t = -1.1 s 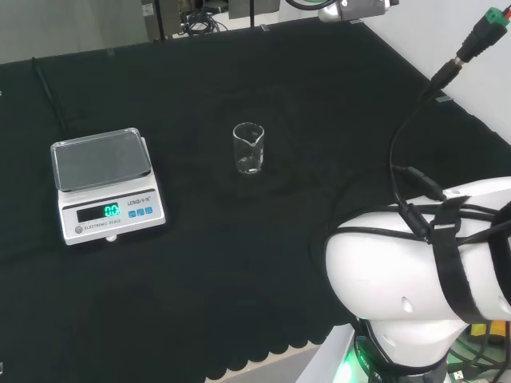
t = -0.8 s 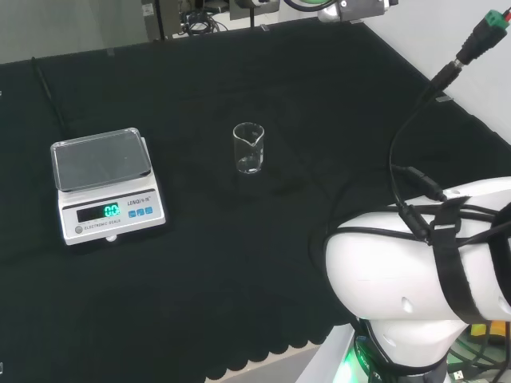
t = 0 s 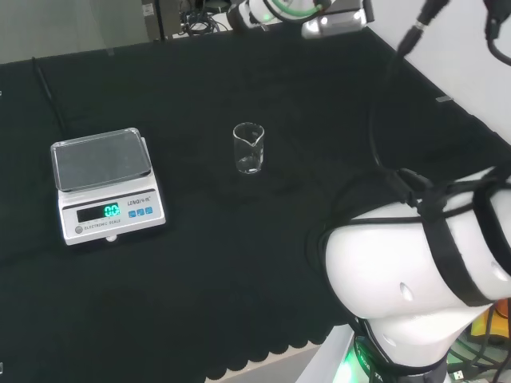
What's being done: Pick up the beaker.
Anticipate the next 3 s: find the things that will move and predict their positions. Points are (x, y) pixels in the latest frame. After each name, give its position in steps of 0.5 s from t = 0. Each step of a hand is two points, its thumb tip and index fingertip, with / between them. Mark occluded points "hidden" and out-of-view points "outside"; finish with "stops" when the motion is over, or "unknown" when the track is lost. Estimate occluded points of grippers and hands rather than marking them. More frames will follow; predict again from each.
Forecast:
five-fingered robot hand: (234, 23)/(309, 42) (224, 62)/(287, 78) (220, 94)/(277, 109) (220, 123)/(273, 136) (223, 147)/(271, 159) (228, 153)/(271, 164) (232, 158)/(271, 168)

